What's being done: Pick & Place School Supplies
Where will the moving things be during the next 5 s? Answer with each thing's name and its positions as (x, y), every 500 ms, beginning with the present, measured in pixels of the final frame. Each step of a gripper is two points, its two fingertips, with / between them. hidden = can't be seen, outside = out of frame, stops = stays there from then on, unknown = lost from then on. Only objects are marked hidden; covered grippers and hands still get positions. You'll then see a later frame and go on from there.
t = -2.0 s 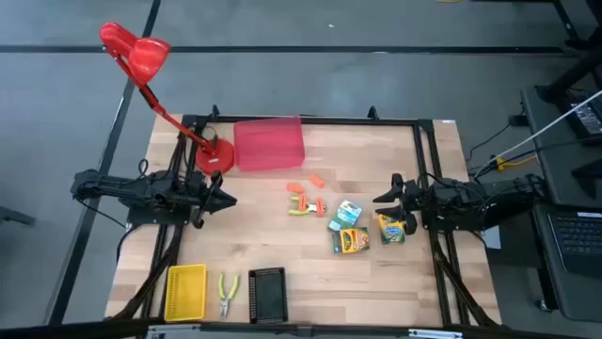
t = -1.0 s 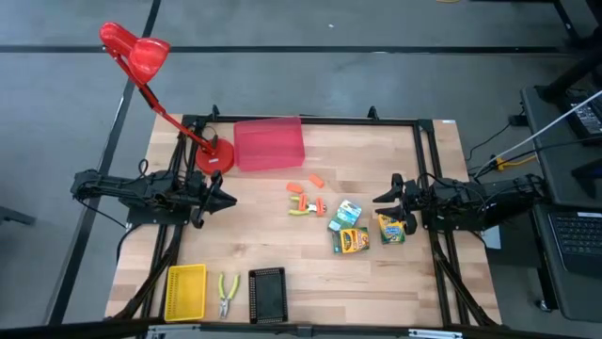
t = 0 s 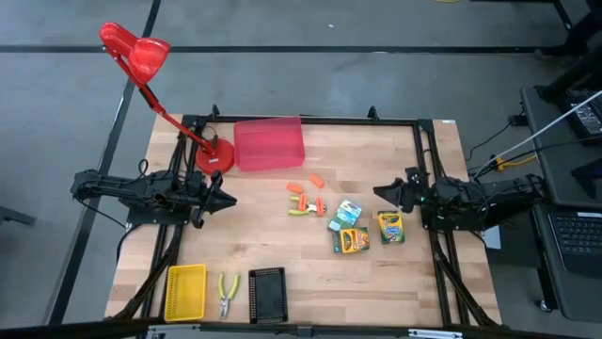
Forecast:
robot's left gripper: (237, 201)/(236, 203) (235, 176)/(235, 177) (229, 158)/(228, 158) (240, 180)/(240, 180) (267, 186)/(267, 188) (253, 170)/(257, 173) (251, 168)/(255, 173) stops
robot's right gripper: (374, 192)/(373, 190) (385, 177)/(381, 176) (391, 174)/(386, 172) (390, 185)/(384, 184) (387, 185)/(382, 182) (379, 206)/(383, 202) (366, 212)/(370, 212) (365, 209)/(370, 209) (360, 210)/(365, 210) (355, 208)/(361, 207) (348, 207)/(348, 207)

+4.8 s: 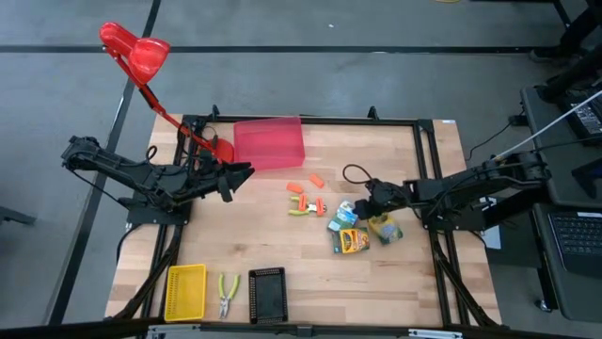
crayon box with teal back: (343, 218) (325, 204) (297, 167) (287, 137) (292, 124) (292, 126) (291, 134) stops
robot's left gripper: (251, 164)/(255, 169) (251, 164)/(255, 169) (248, 159)/(252, 163) (246, 158)/(250, 163) (247, 160)/(251, 165) (248, 162)/(251, 166) (249, 163)/(252, 168) (252, 167)/(256, 173) (259, 187)/(262, 195) (257, 190)/(260, 198) (255, 190)/(258, 198)
robot's right gripper: (352, 211)/(355, 210) (334, 197)/(334, 197) (300, 155)/(300, 155) (287, 131)/(287, 131) (299, 114)/(299, 114) (298, 120)/(298, 120) (294, 120)/(299, 121) (297, 138)/(302, 136) (351, 233)/(355, 229) (377, 233)/(383, 231) (392, 248)/(399, 247)

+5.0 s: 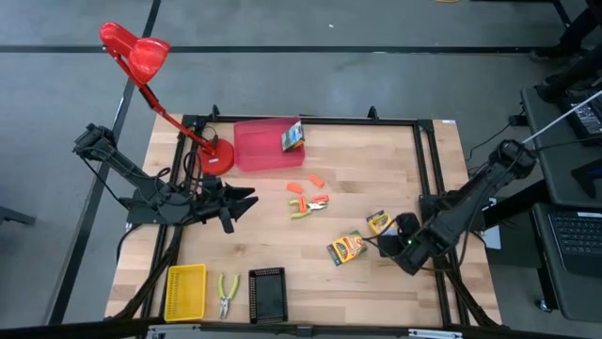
yellow crayon box with blue label: (384, 229) (384, 229) (377, 210) (373, 197) (373, 197) (373, 197) (359, 192) hidden hidden hidden hidden
robot's right gripper: (392, 248)/(399, 247) (392, 250)/(397, 250) (380, 227)/(384, 228) (353, 211)/(357, 211) (370, 220)/(375, 220) (384, 206)/(389, 207) (356, 199)/(360, 199) (336, 186)/(340, 186) (335, 193)/(339, 193) stops

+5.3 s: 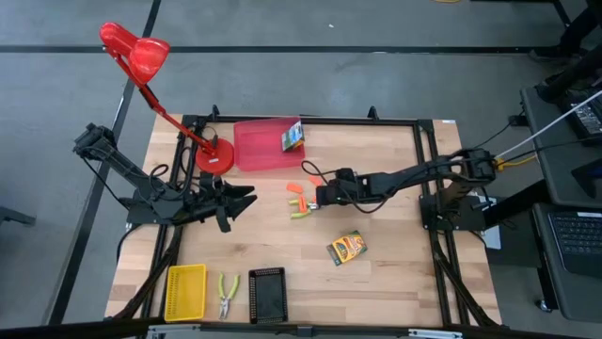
yellow crayon box with blue label: hidden (327, 182) (326, 182) (325, 182) (331, 174) (336, 171) (334, 176) (332, 181) stops
robot's left gripper: (255, 188)/(257, 196) (255, 189)/(257, 197) (253, 193)/(255, 201) (252, 194)/(254, 202) (252, 193)/(254, 202) (252, 192)/(253, 201) (251, 191)/(253, 200) (251, 190)/(253, 199) (251, 190)/(253, 199) (246, 194)/(252, 207) (251, 202)/(257, 214)
robot's right gripper: (327, 195)/(331, 195) (311, 199)/(316, 198) (312, 202)/(316, 200) (316, 198)/(320, 196) (323, 191)/(327, 189) (334, 189)/(338, 186) (330, 195)/(334, 193) (323, 200)/(327, 197) (329, 203)/(332, 199) (334, 221)/(336, 216) (329, 209)/(331, 204)

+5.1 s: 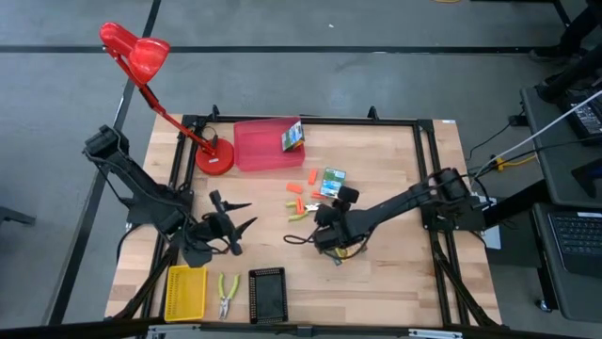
yellow crayon box with blue label: (332, 183) (332, 183) (334, 183) (319, 182) (305, 182) (288, 147) (281, 131) (275, 123) (279, 120) (284, 123) (286, 132)
robot's left gripper: (252, 205)/(257, 217) (252, 205)/(257, 218) (251, 204)/(256, 217) (251, 205)/(256, 217) (249, 201)/(256, 213) (253, 200)/(259, 209) stops
robot's right gripper: (331, 208)/(334, 203) (332, 200)/(336, 193) (335, 200)/(339, 194) (336, 196)/(336, 196) (318, 182)/(318, 182) (295, 152)/(295, 152) (284, 131)/(284, 131) (274, 127)/(274, 127) (284, 122)/(284, 122) (289, 126)/(289, 126) (293, 127)/(293, 127)

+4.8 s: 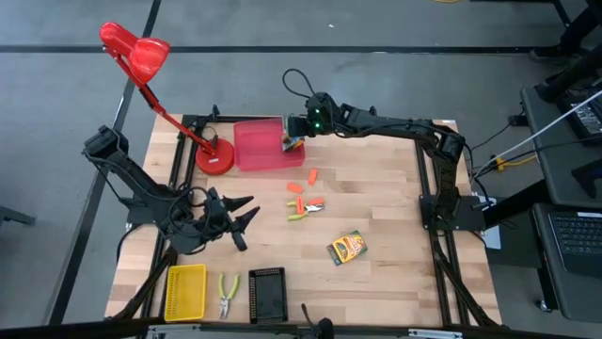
yellow crayon box with blue label: (286, 129) (285, 135) (284, 142) stops
robot's left gripper: (254, 198)/(260, 207) (254, 197)/(260, 207) (254, 197)/(260, 207) (254, 197)/(260, 207) (249, 196)/(253, 206) (253, 213)/(255, 225) (253, 222)/(255, 233) (255, 224)/(257, 235) (256, 226)/(257, 236) (257, 237)/(259, 247) (257, 237)/(259, 247)
robot's right gripper: (292, 128)/(292, 128) (293, 127)/(294, 126) (294, 127)/(296, 127) (293, 127)/(295, 127) (312, 216)/(313, 213) (351, 258)/(352, 254) (363, 261)/(367, 258) (359, 263)/(363, 260) (329, 232)/(332, 231) (367, 257)/(370, 255) (344, 258)/(347, 256)

